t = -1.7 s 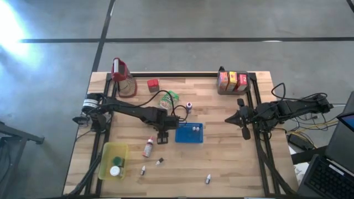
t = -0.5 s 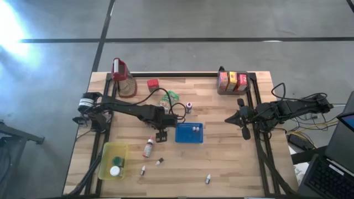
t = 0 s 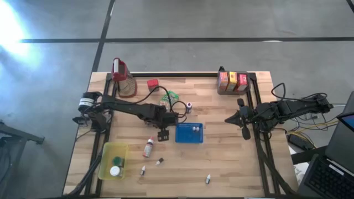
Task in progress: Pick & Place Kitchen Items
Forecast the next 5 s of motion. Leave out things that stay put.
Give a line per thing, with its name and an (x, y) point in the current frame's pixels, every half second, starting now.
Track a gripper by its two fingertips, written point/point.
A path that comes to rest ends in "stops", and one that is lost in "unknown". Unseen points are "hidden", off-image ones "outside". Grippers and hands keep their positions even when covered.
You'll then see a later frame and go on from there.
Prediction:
robot's left gripper: (165, 121)/(166, 131) (165, 120)/(167, 130) (165, 121)/(166, 130) (165, 122)/(166, 128) (165, 122)/(166, 129) (159, 123)/(159, 129) (152, 128)/(152, 135) (139, 143)/(139, 151) (121, 147)/(123, 154) (117, 141)/(120, 148) (111, 145)/(113, 152)

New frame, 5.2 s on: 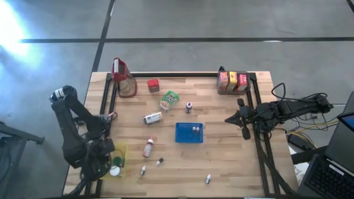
robot's left gripper: (107, 148)/(109, 155) (103, 162)/(102, 170) (109, 164)/(107, 172) (111, 165)/(110, 173) (112, 165)/(111, 174) (112, 165)/(110, 174) (109, 166)/(107, 177) (123, 157)/(123, 167) (142, 133)/(144, 143) (153, 110)/(157, 120) (154, 93)/(158, 102)

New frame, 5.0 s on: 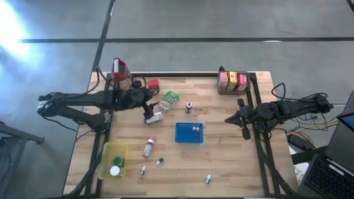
robot's left gripper: (154, 93)/(158, 102) (154, 96)/(157, 105) (150, 96)/(154, 104) (141, 97)/(147, 104) (140, 103)/(145, 110) (150, 121)/(152, 129) (154, 129)/(156, 137) (153, 136)/(155, 144) (159, 146)/(160, 154) (159, 154)/(162, 161) (160, 157)/(163, 162)
robot's right gripper: (225, 121)/(225, 121) (225, 121)/(225, 121) (225, 121)/(225, 121) (225, 121)/(225, 121) (225, 121)/(225, 121) (225, 121)/(225, 121) (225, 121)/(225, 121) (222, 121)/(222, 121) (218, 117)/(218, 117) stops

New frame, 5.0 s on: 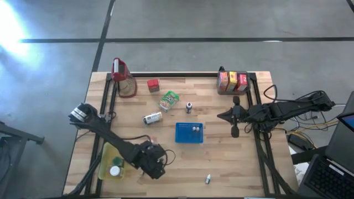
small dark dropper bottle with white cap: hidden hidden hidden hidden hidden hidden hidden (172, 142) (188, 119) (208, 128) (209, 128)
robot's left gripper: (160, 157)/(163, 162) (160, 159)/(163, 165) (157, 160)/(160, 165) (156, 159)/(159, 164) (156, 159)/(159, 164) (158, 160)/(158, 163) (159, 159)/(159, 161) (171, 138)/(170, 139) (185, 116)/(183, 116) (207, 122)/(205, 121) (209, 124)/(207, 122)
robot's right gripper: (217, 116)/(217, 116) (217, 116)/(217, 116) (217, 117)/(217, 117) (217, 117)/(217, 117) (217, 117)/(217, 117) (217, 117)/(217, 117) (217, 117)/(217, 117) (217, 118)/(217, 118) (216, 126)/(216, 126) (217, 127)/(217, 127) (221, 127)/(221, 126)

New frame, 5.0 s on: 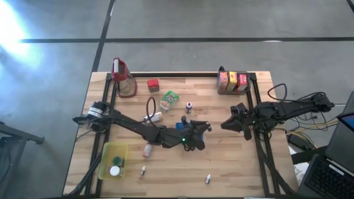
small dark dropper bottle with white cap: (209, 128) (212, 126) (213, 125) (213, 125) (213, 125) (212, 124) (212, 124) (212, 127) (210, 133) (203, 135) (200, 136)
robot's left gripper: (209, 124)/(207, 122) (212, 122)/(210, 120) (213, 120)/(211, 119) (213, 121)/(211, 119) (212, 121)/(211, 119) (212, 121)/(211, 120) (211, 117)/(208, 115) (197, 109)/(197, 116) (193, 123)/(193, 130) (193, 123)/(194, 129) (195, 126)/(196, 131)
robot's right gripper: (221, 127)/(221, 126) (218, 127)/(217, 122) (216, 128)/(214, 123) (211, 128)/(210, 123) (211, 126)/(210, 124) (211, 126)/(210, 124) (211, 126)/(210, 125) (212, 129)/(211, 128) (210, 135)/(209, 133) (201, 137)/(201, 135) (200, 138)/(199, 136)

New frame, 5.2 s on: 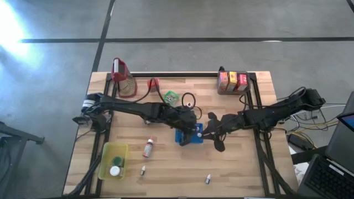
robot's left gripper: (196, 128)/(197, 132) (197, 130)/(198, 135) (199, 131)/(199, 135) (199, 131)/(199, 135) (199, 132)/(199, 134) (192, 130)/(192, 132) (181, 120)/(182, 122) (180, 125)/(180, 127) stops
robot's right gripper: (200, 138)/(199, 135) (200, 136)/(199, 134) (200, 136)/(199, 134) (200, 136)/(199, 134) (200, 136)/(199, 134) (202, 136)/(202, 129) (208, 134)/(210, 127) (210, 127)/(211, 120) stops

